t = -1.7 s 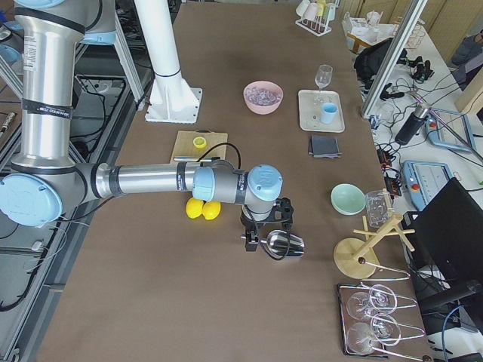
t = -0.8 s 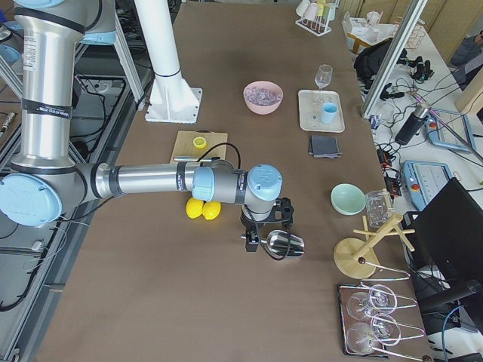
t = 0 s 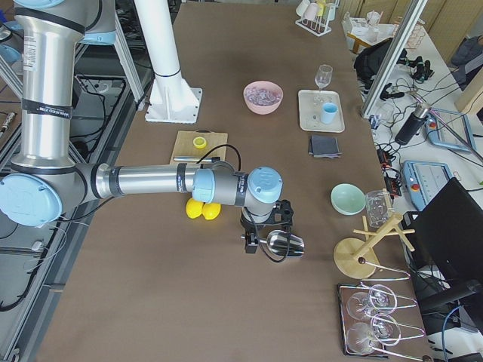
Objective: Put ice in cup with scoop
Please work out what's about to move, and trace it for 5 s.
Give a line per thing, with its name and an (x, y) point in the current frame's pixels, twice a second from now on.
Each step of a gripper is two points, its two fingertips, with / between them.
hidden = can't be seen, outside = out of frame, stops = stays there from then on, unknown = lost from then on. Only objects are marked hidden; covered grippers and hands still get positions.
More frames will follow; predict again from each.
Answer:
metal ice scoop: (281, 243) (281, 243) (281, 243) (281, 243) (281, 243) (281, 243) (281, 243) (283, 235) (284, 225) (296, 198) (302, 169)
robot's left gripper: outside/(276, 2) outside/(275, 5) (278, 5)/(273, 10) (276, 13)/(269, 18) (273, 19)/(265, 23) (271, 32)/(261, 35) (271, 45)/(258, 46) (269, 56)/(255, 57) (264, 69)/(249, 69) (261, 74)/(246, 73) (264, 78)/(249, 78)
robot's right gripper: (247, 221)/(247, 247) (247, 222)/(247, 248) (253, 225)/(249, 250) (257, 219)/(252, 242) (256, 223)/(250, 245) (255, 225)/(249, 246) (254, 229)/(249, 246) (250, 235)/(249, 241) (249, 226)/(248, 231) (268, 199)/(269, 203) (272, 176)/(274, 181)

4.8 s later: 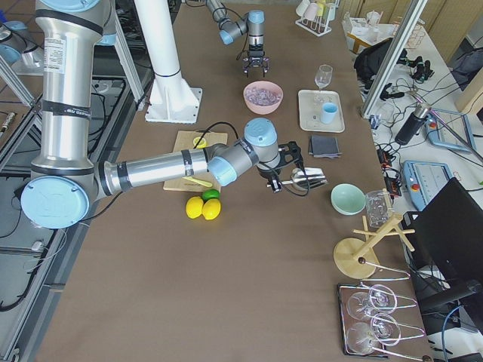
metal ice scoop: (305, 179) (299, 155) (293, 131) (285, 112) (274, 102) (262, 92) (258, 90) (258, 92) (258, 94) stops
robot's left gripper: (263, 76)/(248, 77) (264, 78)/(249, 79) (264, 79)/(249, 80) (263, 81)/(247, 82) (264, 85)/(248, 85) (267, 88)/(252, 90) (270, 87)/(254, 88) (271, 86)/(255, 88) (271, 87)/(255, 89) (268, 89)/(253, 90) (267, 90)/(251, 92)
robot's right gripper: (274, 185)/(275, 190) (269, 161)/(272, 165) (271, 127)/(274, 130) (258, 110)/(263, 111) (254, 95)/(258, 96) (250, 83)/(255, 84) (252, 83)/(256, 84) (252, 85)/(257, 86) (255, 88)/(259, 88) (256, 88)/(261, 89) (255, 94)/(259, 94)

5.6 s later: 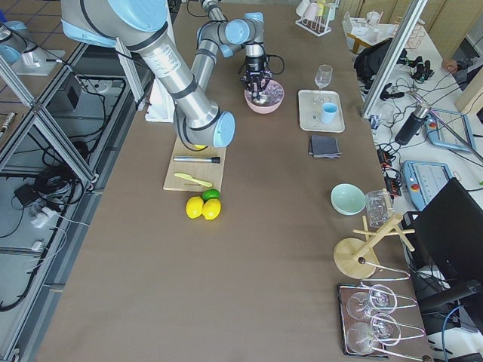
metal ice scoop: (261, 98) (263, 100) (265, 101) (267, 102) (267, 102) (268, 101) (268, 100) (271, 98) (277, 97) (283, 95) (304, 99)
robot's right gripper: (253, 102)/(257, 102) (252, 108)/(257, 108) (254, 110)/(258, 110) (257, 111)/(261, 112) (257, 111)/(261, 112) (257, 111)/(261, 112) (256, 110)/(260, 111) (256, 107)/(260, 109) (256, 107)/(260, 108) (265, 106)/(268, 109) (291, 110)/(294, 113)

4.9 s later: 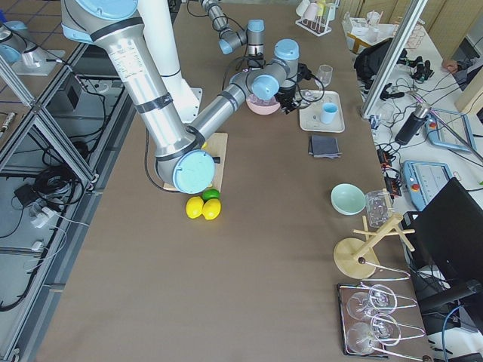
metal ice scoop: (302, 99) (318, 102) (328, 105) (326, 106) (324, 108) (319, 121) (313, 139) (307, 156) (297, 183) (287, 211) (285, 216)
robot's left gripper: (264, 88)/(248, 88) (264, 78)/(248, 78) (266, 68)/(250, 69) (269, 58)/(254, 60) (278, 44)/(266, 49) (289, 17)/(282, 24) outside/(284, 1) outside outside stops
robot's right gripper: (287, 110)/(290, 113) (309, 109)/(312, 112) (310, 112)/(314, 114) (310, 110)/(313, 112) (310, 110)/(314, 112) (307, 111)/(311, 113) (295, 122)/(298, 125) (279, 153)/(280, 157) (262, 189)/(262, 193) (256, 206)/(255, 211) (253, 211)/(253, 216)

